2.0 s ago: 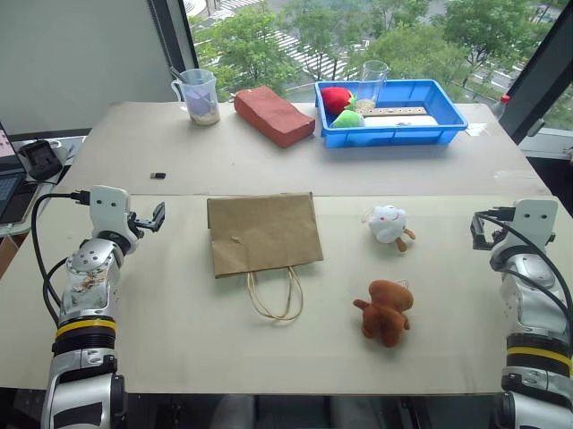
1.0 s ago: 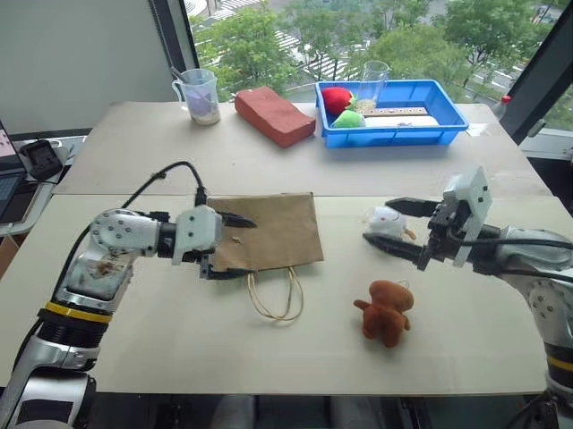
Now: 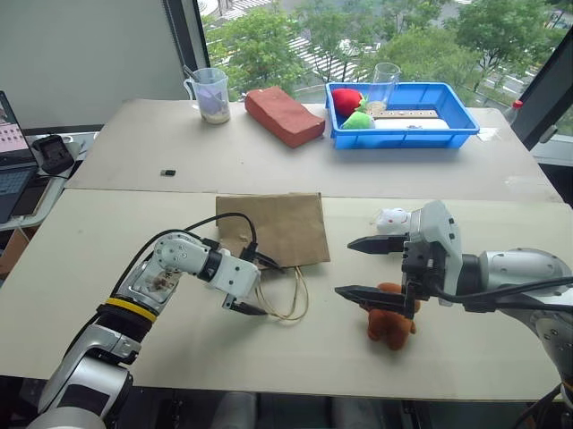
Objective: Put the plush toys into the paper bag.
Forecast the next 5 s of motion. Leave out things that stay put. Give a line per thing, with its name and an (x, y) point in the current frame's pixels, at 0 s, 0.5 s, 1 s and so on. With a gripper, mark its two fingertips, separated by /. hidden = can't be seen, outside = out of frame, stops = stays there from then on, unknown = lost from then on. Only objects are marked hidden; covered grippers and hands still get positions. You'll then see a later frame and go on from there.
brown paper bag: (267, 235) (267, 235) (267, 235) (267, 235) (269, 221) (266, 218) (260, 218) (255, 215) (250, 205) (245, 195) (249, 197)
left gripper: (269, 314)/(286, 273) (267, 318)/(284, 277) (269, 308)/(282, 273) (275, 304)/(284, 288) (289, 255)/(290, 251) (282, 213)/(282, 209) (282, 197)/(282, 194) (275, 179)/(274, 175) (265, 160)/(264, 157) (256, 142)/(254, 139) (260, 150)/(259, 146)
right gripper: (334, 289)/(346, 246) (336, 287)/(349, 245) (336, 286)/(349, 244) (335, 285)/(349, 243) (345, 282)/(364, 243) (310, 247)/(315, 241) (275, 238)/(278, 234) (265, 233)/(269, 229) (261, 222)/(265, 217) (258, 211)/(260, 206) (291, 240)/(304, 225)

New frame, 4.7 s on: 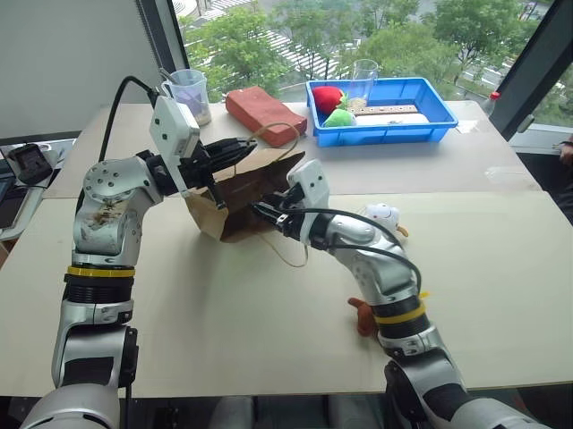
brown paper bag: (244, 196) (251, 198) (256, 200) (253, 201) (249, 204) (244, 207) (245, 206) (246, 205) (248, 204) (247, 207) (245, 209)
brown plush bear: (386, 313) (386, 312) (381, 306) (345, 269) (269, 219) (244, 223) stops
white plush toy: (389, 226) (389, 226) (389, 226) (389, 226) (389, 226) (389, 226) (385, 225) (379, 223) (343, 219) (287, 213) (275, 209)
left gripper: (257, 145)/(256, 141) (262, 153)/(261, 150) (266, 161)/(265, 157) (265, 161)/(264, 157) (271, 153)/(270, 150) (270, 154)/(269, 150) (267, 157)/(266, 154) (265, 157)/(264, 154) (265, 156)/(264, 152) (269, 156)/(268, 152) (272, 156)/(271, 152)
right gripper: (250, 206)/(261, 197) (318, 263)/(333, 244) (370, 302)/(385, 279) (341, 263)/(349, 253) (272, 214)/(277, 205) (251, 216)/(267, 201) (314, 213)/(338, 198) (368, 218)/(385, 209) (336, 216)/(348, 208) (279, 209)/(291, 202) (266, 208)/(279, 199)

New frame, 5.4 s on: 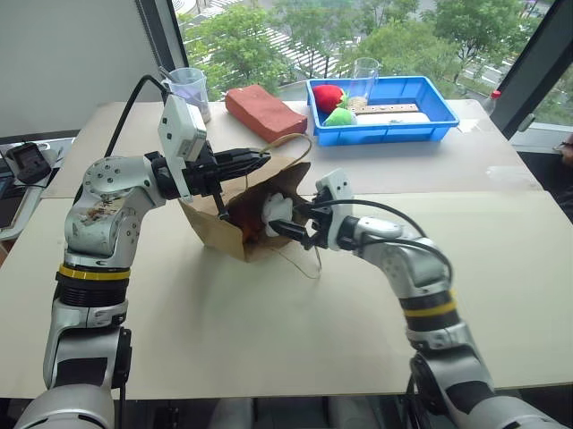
brown paper bag: (245, 208) (248, 207) (252, 206) (273, 203) (286, 219) (289, 223) (293, 228) (298, 231) (300, 231) (302, 231) (304, 226)
white plush toy: (278, 214) (276, 209) (277, 206) (283, 193) hidden hidden hidden hidden hidden hidden hidden
left gripper: (270, 157)/(269, 154) (272, 161)/(271, 157) (276, 152)/(275, 149) (295, 125)/(294, 122) (297, 158)/(297, 155) (280, 175)/(275, 157) (263, 191)/(252, 159) (249, 215)/(233, 175) (267, 229)/(248, 194) (273, 232)/(258, 205) (271, 219)/(268, 215)
right gripper: (268, 223)/(293, 207) (267, 282)/(286, 259) (284, 251)/(287, 247) (283, 196)/(287, 193) (278, 199)/(281, 196) (286, 211)/(294, 195) (294, 223)/(306, 194) (300, 230)/(314, 194) (302, 228)/(316, 192) (303, 223)/(319, 186) (318, 212)/(335, 173)

